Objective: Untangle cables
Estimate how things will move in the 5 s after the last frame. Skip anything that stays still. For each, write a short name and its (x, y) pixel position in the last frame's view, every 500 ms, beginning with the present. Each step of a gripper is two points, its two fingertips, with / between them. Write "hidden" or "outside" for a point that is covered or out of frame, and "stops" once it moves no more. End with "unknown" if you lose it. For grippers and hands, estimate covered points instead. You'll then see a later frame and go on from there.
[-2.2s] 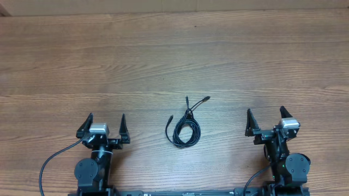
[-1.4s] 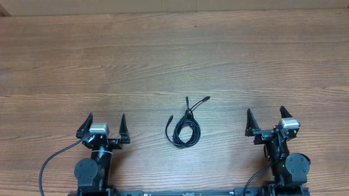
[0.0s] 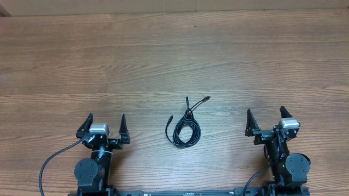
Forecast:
robot's left gripper: (93, 115)/(123, 115) (93, 115)/(123, 115) (93, 115)/(123, 115) (92, 114)/(122, 114) (95, 116)/(124, 117) (90, 119)/(121, 119) (89, 115)/(120, 115) (91, 110)/(121, 109) (89, 110)/(120, 109) (109, 101)/(136, 103) (114, 101)/(139, 100)

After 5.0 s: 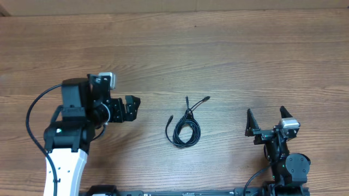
black cable bundle: (186, 126) (186, 126) (186, 126) (186, 126) (186, 126) (186, 126) (183, 122) (181, 117) (178, 107) (175, 105) (174, 108)
robot's left gripper: (114, 101)/(139, 100) (143, 106)/(167, 112) (158, 115)/(181, 122) (167, 123)/(188, 132) (169, 122)/(188, 131) (174, 122)/(187, 127) (176, 120)/(176, 121) (175, 118)/(176, 118) (171, 105)/(172, 105) (162, 109)/(179, 99) (166, 91)/(182, 107)

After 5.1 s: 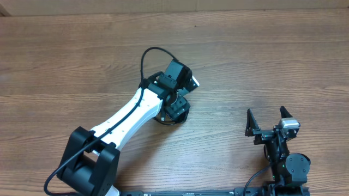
black cable bundle: (173, 108) (174, 109) (175, 108) (179, 102) (181, 98) (181, 102) (182, 106) (186, 103) (190, 100) (190, 100) (189, 103)
robot's left gripper: (167, 87)/(181, 106) (168, 97)/(172, 105) (170, 100)/(171, 100) (169, 92)/(169, 92) (169, 97)/(170, 97) (170, 100)/(170, 100) (172, 108)/(173, 108) (182, 102)/(183, 101) stops

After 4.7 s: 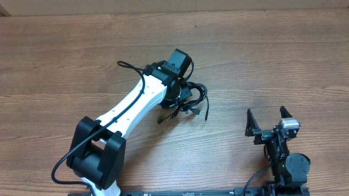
black cable bundle: (190, 100) (188, 106) (188, 107) (188, 107) (188, 107) (187, 106) (185, 107) (184, 106) (187, 100) (194, 105) (197, 108)
robot's left gripper: (180, 101)/(181, 100) (176, 104)/(184, 98) (169, 86)/(184, 86) (171, 87)/(182, 89) (174, 97)/(178, 97) (172, 99)/(179, 99) (178, 100)/(178, 100) (176, 97)/(176, 97) (180, 88)/(180, 88) (192, 97)/(192, 97) (191, 96)/(191, 96)
robot's right gripper: (250, 110)/(279, 107) (250, 110)/(279, 107) (250, 110)/(279, 107) (250, 110)/(279, 107) (250, 110)/(279, 107) (250, 110)/(279, 107) (250, 110)/(279, 107) (246, 111)/(274, 107) (231, 123)/(244, 116) (223, 123)/(232, 111) (219, 113)/(226, 109)

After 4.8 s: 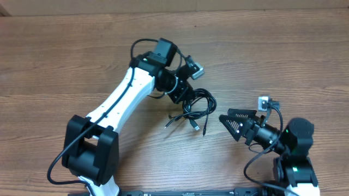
black cable bundle: (197, 107) (197, 109) (198, 109) (198, 109) (197, 108) (179, 88) (156, 78) (187, 83) (190, 86) (194, 90) (195, 90)
robot's left gripper: (194, 97)/(194, 97) (195, 99)/(195, 99) (196, 99)/(197, 99) (197, 99)/(197, 100) (198, 100)/(198, 100) (192, 85)/(192, 85) (153, 69)/(153, 69) (179, 77)/(179, 77) (185, 79)/(185, 79) (189, 83)/(189, 83) (192, 84)/(192, 84)
robot's right gripper: (221, 117)/(228, 111) (218, 108)/(223, 103) (211, 111)/(214, 106) (211, 111)/(213, 106) (209, 108)/(209, 107) (208, 108)/(208, 108) (206, 114)/(206, 113) (207, 96)/(210, 93) (196, 89)/(197, 93) (203, 80)/(204, 85) (203, 82)/(203, 87)

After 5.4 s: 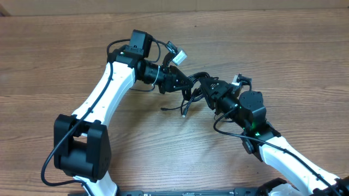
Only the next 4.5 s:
robot's left gripper: (193, 85)/(193, 85) (196, 87)/(196, 87) (197, 88)/(197, 88) (198, 88)/(198, 88) (200, 88)/(200, 88) (200, 87)/(200, 87) (201, 87)/(201, 88) (197, 84)/(197, 84) (201, 87)/(201, 87) (201, 87)/(201, 87)
robot's right gripper: (201, 80)/(201, 85) (201, 81)/(202, 86) (202, 80)/(203, 85) (202, 80)/(202, 86) (200, 80)/(201, 87) (199, 79)/(200, 86) (201, 80)/(201, 80) (201, 80)/(201, 82) (200, 77)/(201, 80) (199, 73)/(200, 81)

